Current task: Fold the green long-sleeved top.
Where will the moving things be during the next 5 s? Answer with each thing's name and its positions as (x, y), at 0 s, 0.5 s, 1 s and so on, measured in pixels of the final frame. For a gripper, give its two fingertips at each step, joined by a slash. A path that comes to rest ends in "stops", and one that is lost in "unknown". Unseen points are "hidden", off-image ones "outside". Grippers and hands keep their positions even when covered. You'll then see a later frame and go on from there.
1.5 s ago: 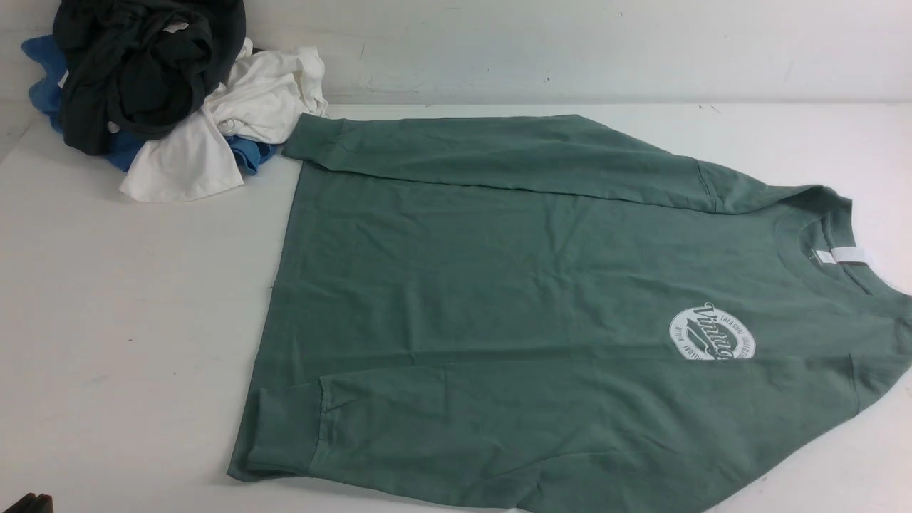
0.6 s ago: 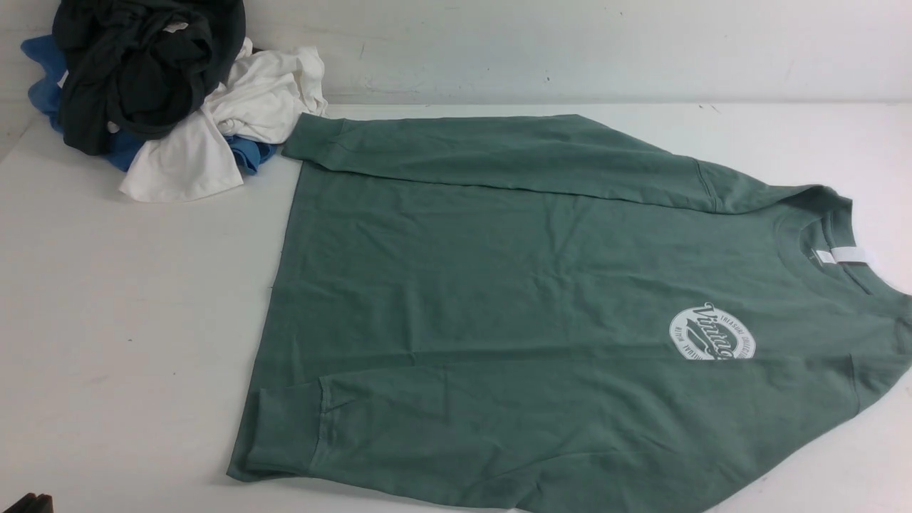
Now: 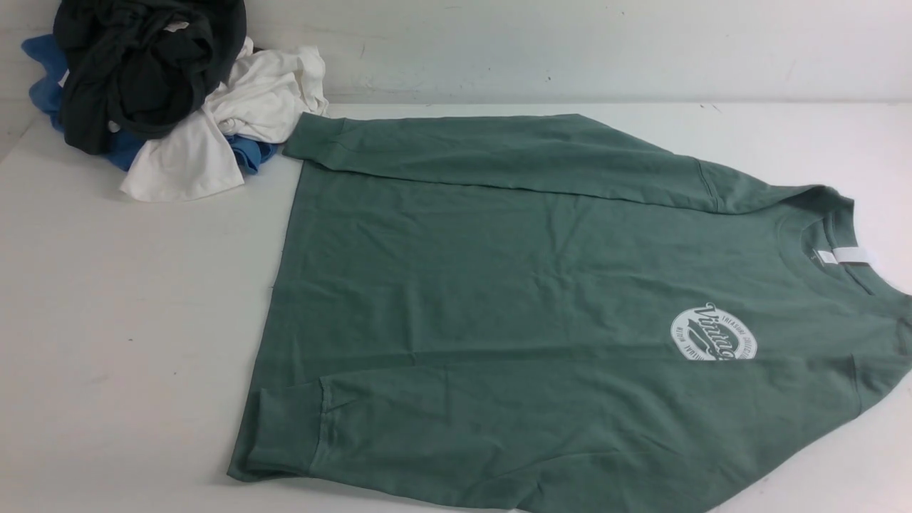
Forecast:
green long-sleeved top: (544, 313) (544, 313) (544, 313) (544, 313) (544, 313) (544, 313) (535, 298) (533, 294) (533, 294) (550, 336) (554, 339)
robot's left gripper: outside outside (171, 308)/(171, 308) (264, 400)/(283, 406) (264, 413)/(302, 418) (281, 395)/(284, 395) (300, 196)/(303, 197) (287, 215)/(301, 219) (296, 202)/(328, 208) (286, 158)/(315, 161) (276, 164)/(317, 167)
robot's right gripper: outside outside (883, 333)/(884, 333) (717, 407)/(718, 407) (690, 396)/(690, 395) (688, 393)/(689, 393) (689, 392)/(689, 391) (681, 362)/(681, 362) (603, 380)/(603, 380) (645, 474)/(645, 474) (663, 435)/(664, 435)

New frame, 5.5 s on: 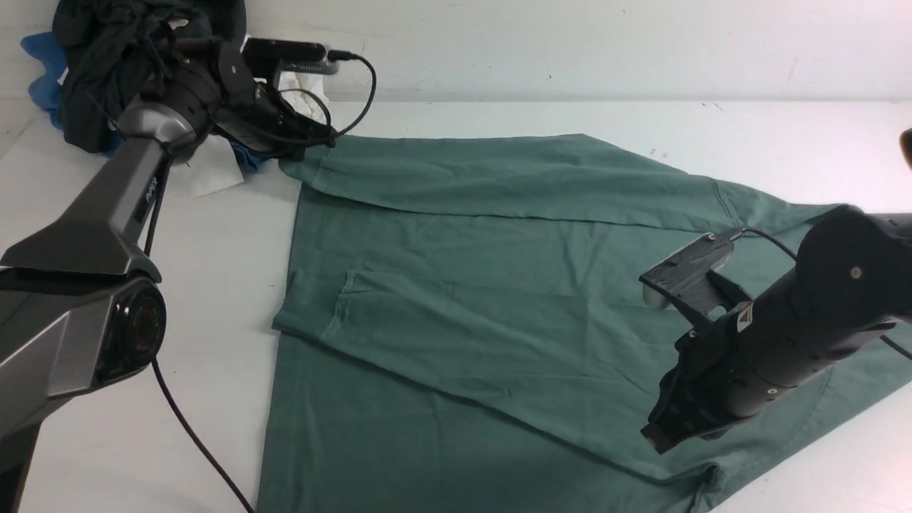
green long-sleeved top: (554, 339) (553, 339) (552, 345) (551, 349) (551, 349) (551, 349) (547, 347) (525, 335) (503, 336) (497, 350) (506, 355)
robot's left gripper: (300, 151)/(302, 151) (286, 100)/(288, 100) (303, 245)/(306, 245) (269, 380)/(280, 381) (274, 425)/(317, 450) outside (249, 466)/(250, 467) (156, 379)/(158, 381) (132, 390)/(134, 391) (168, 269)/(171, 270) (211, 511)/outside
robot's right gripper: (660, 425)/(660, 425) (690, 388)/(691, 388) (704, 358)/(704, 358) (734, 318)/(734, 318) (725, 352)/(725, 352) (663, 386)/(664, 385) (729, 329)/(729, 329) (758, 502)/(772, 445) (742, 460)/(748, 446) (820, 320)/(821, 319) (806, 383)/(807, 382)

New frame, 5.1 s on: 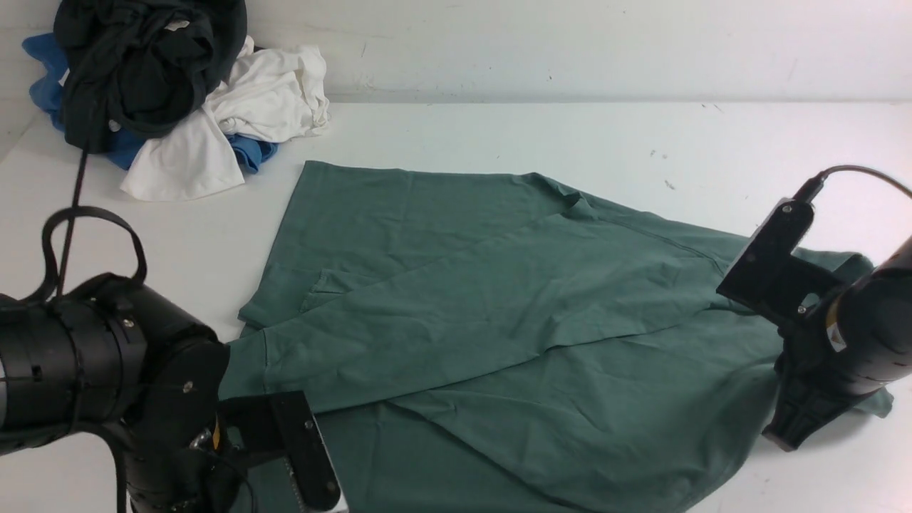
green long-sleeved top: (507, 356) (507, 356) (535, 296) (559, 295) (561, 288) (561, 288) (561, 288) (561, 288) (560, 287) (555, 280) (551, 269)
robot's left gripper: outside outside (169, 236)/(169, 236) (254, 140)/(255, 140) (331, 184)/(349, 192) (326, 197)/(352, 218) (343, 215)/(344, 215) (317, 194)/(325, 197) (312, 215)/(316, 216) (305, 127)/(306, 127) (306, 125)/(306, 125)
robot's right gripper: (798, 382)/(798, 381) (789, 385)/(790, 384) (886, 375)/(886, 374) (801, 267)/(803, 265) (808, 216)/(825, 206) (800, 268)/(800, 268) (788, 273)/(788, 273) (788, 275)/(789, 275) (781, 277)/(782, 277) (805, 261)/(805, 260) (705, 247)/(720, 228)

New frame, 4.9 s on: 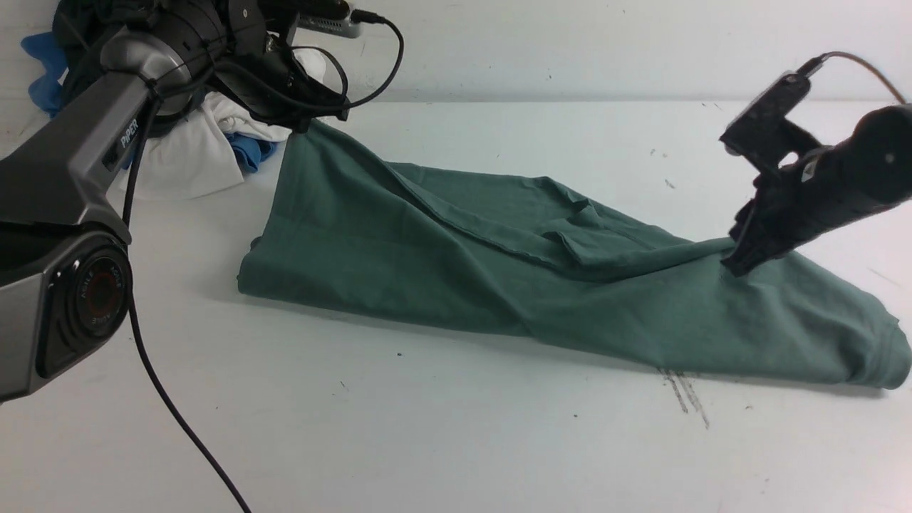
green long-sleeved top: (550, 269) (552, 269) (559, 250) (567, 227) (567, 228) (561, 235) (539, 240) (533, 242) (539, 241) stops
robot's left gripper: (306, 121)/(306, 121) (302, 138)/(303, 138) (294, 78)/(294, 78) (291, 135)/(315, 135) (302, 167)/(323, 171) (321, 258)/(321, 258) (302, 256)/(302, 256) (396, 280)/(396, 280) (381, 307)/(381, 307) (335, 176)/(335, 176) (214, 266)/(214, 266)
robot's right gripper: (742, 240)/(750, 231) (613, 271)/(627, 249) (633, 184)/(635, 183) (610, 165)/(636, 166) (674, 187)/(680, 187) (738, 270)/(738, 270) (767, 214)/(767, 214) (496, 207)/(496, 207) (562, 184)/(562, 184) (740, 80)/(743, 80) (828, 280)/(887, 287)

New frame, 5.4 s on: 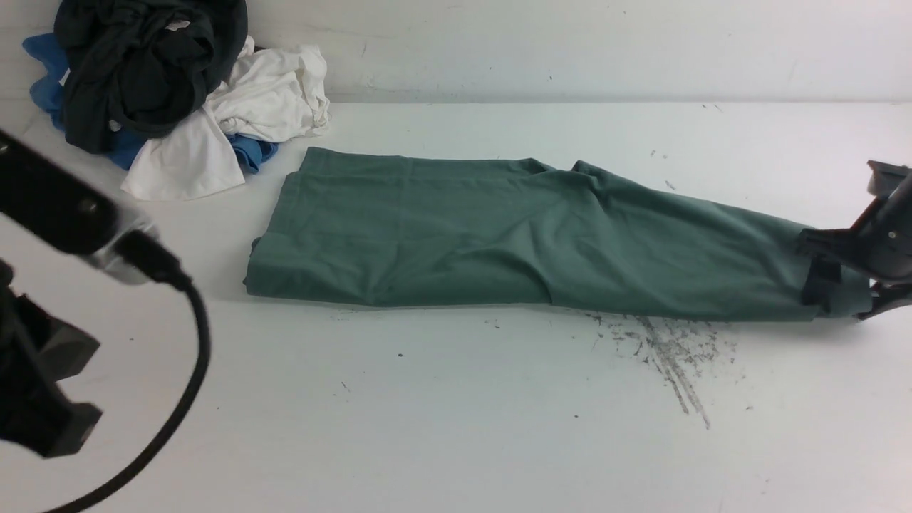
green long-sleeved top: (544, 238) (612, 245) (567, 251) (547, 254) stops
robot's left gripper: (82, 348)/(82, 348) outside (4, 367)/(4, 367) (13, 373)/(13, 373) outside outside outside stops
robot's right gripper: (802, 305)/(853, 316) outside (542, 175)/(544, 175) (411, 187)/(438, 191) (424, 280)/(428, 280) outside outside (855, 316)/(856, 316) (808, 484)/(809, 484) outside outside

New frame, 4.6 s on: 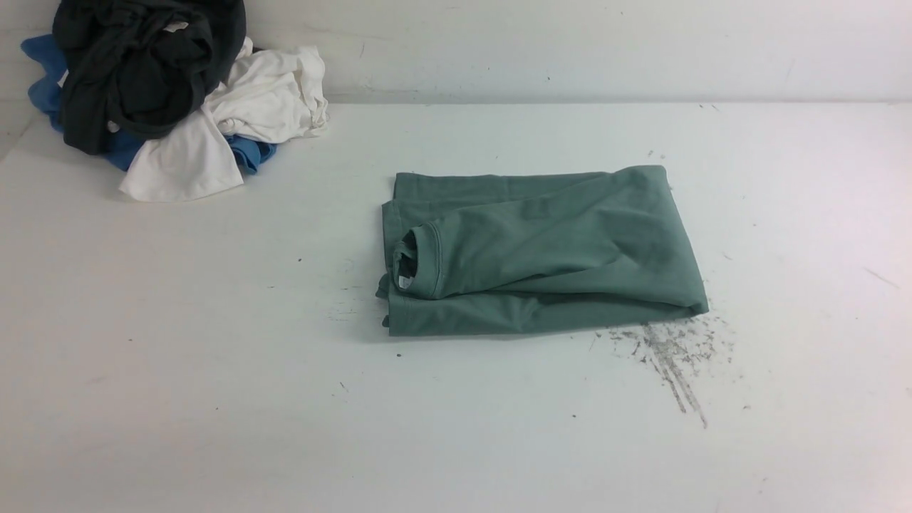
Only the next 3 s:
robot's left gripper: outside outside outside (18, 481)/(18, 481) outside stops

